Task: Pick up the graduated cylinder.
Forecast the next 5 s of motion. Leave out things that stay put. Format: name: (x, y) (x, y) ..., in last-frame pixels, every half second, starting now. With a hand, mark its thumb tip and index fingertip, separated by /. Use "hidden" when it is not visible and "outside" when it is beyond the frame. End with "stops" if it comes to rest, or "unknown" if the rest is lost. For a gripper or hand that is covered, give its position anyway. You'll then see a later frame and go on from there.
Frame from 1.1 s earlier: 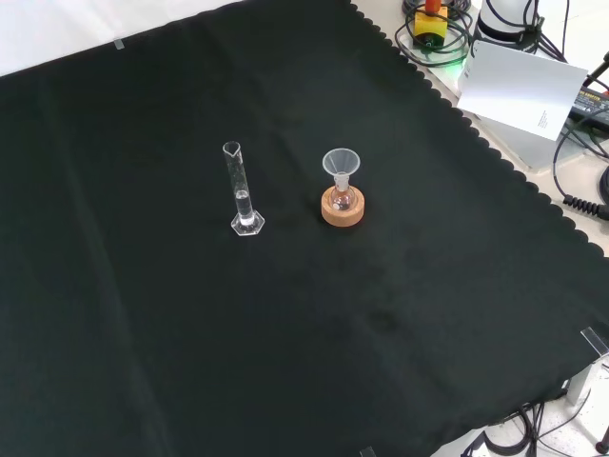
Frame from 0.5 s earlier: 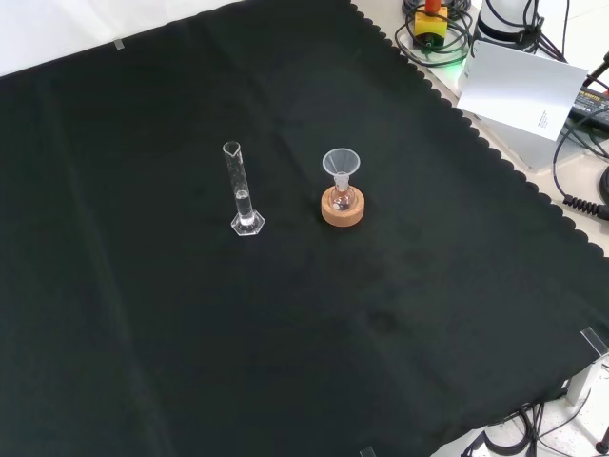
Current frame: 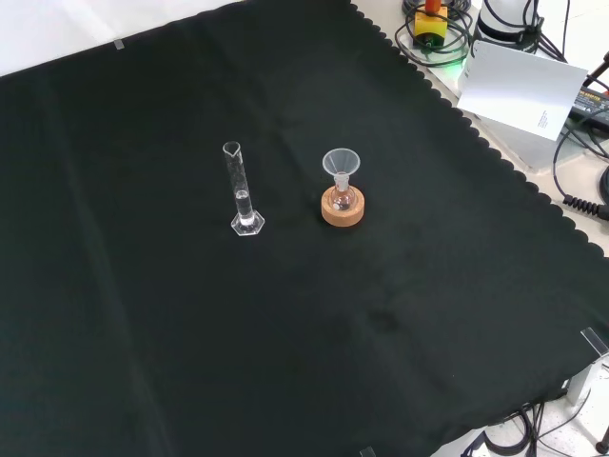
white and black robot hand: outside outside outside (262, 72)/(199, 58) (255, 100)/(193, 88) (262, 119)/(200, 110) (270, 137)/(206, 128) (271, 152)/(208, 147) (270, 165)/(207, 161) (268, 171)/(206, 170) (267, 176)/(207, 178)

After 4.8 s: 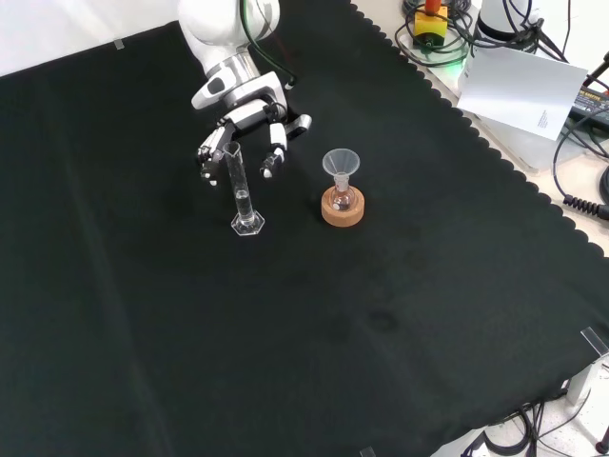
clear graduated cylinder: (241, 189) (241, 189) (241, 189) (241, 189) (241, 189) (241, 189) (241, 189) (241, 189) (240, 185) (238, 178) (240, 163)
white and black robot hand: (266, 174)/(207, 176) (267, 179)/(208, 182) (268, 184)/(209, 188) (269, 189)/(211, 193) (266, 192)/(213, 196) (263, 192)/(215, 197) (259, 193)/(216, 199) (256, 193)/(217, 200) (253, 194)/(224, 199) (249, 190)/(224, 190) (252, 176)/(225, 174)

